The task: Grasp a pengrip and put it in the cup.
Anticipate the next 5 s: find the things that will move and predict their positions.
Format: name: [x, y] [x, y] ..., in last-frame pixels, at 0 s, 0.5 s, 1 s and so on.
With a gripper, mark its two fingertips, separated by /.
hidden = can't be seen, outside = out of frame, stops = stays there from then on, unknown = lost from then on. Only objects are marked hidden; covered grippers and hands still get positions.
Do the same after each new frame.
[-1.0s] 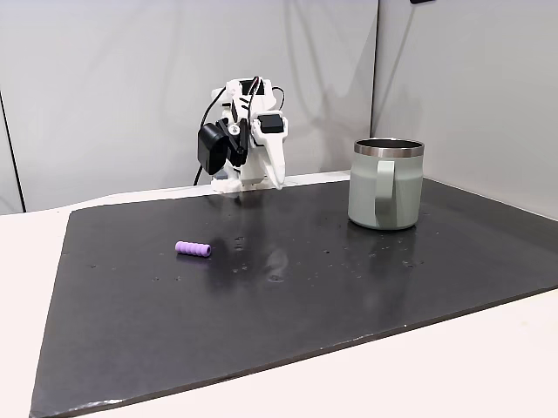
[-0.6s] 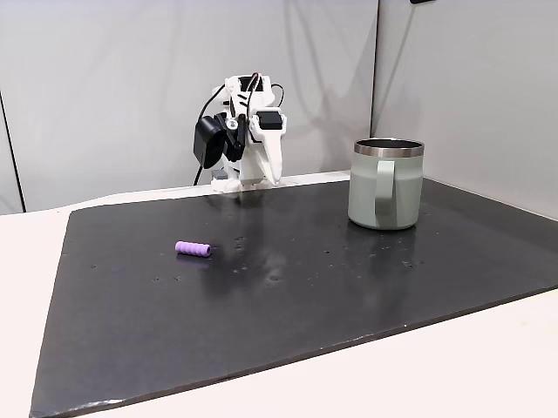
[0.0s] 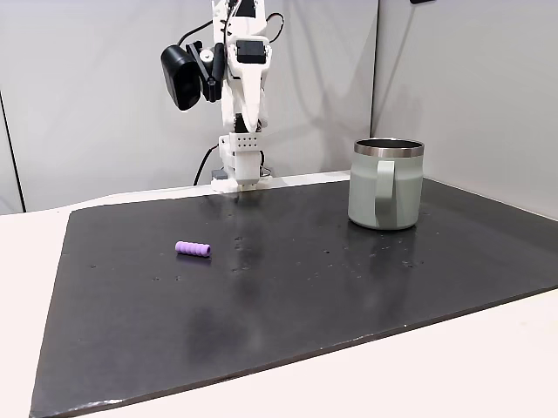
purple pen grip: [193, 249] [193, 249] [193, 249] [193, 249] [195, 243] [198, 232] [244, 175] [296, 116] hidden hidden hidden
white robot gripper: [251, 132]/[252, 131] [226, 158]/[231, 158] [211, 199]/[222, 196] [195, 230]/[211, 221] [190, 241]/[206, 231] [189, 235]/[202, 228] [236, 180]/[241, 176] [309, 120]/[303, 120] [351, 123]/[335, 126] [394, 125]/[367, 132] [417, 126]/[385, 135]

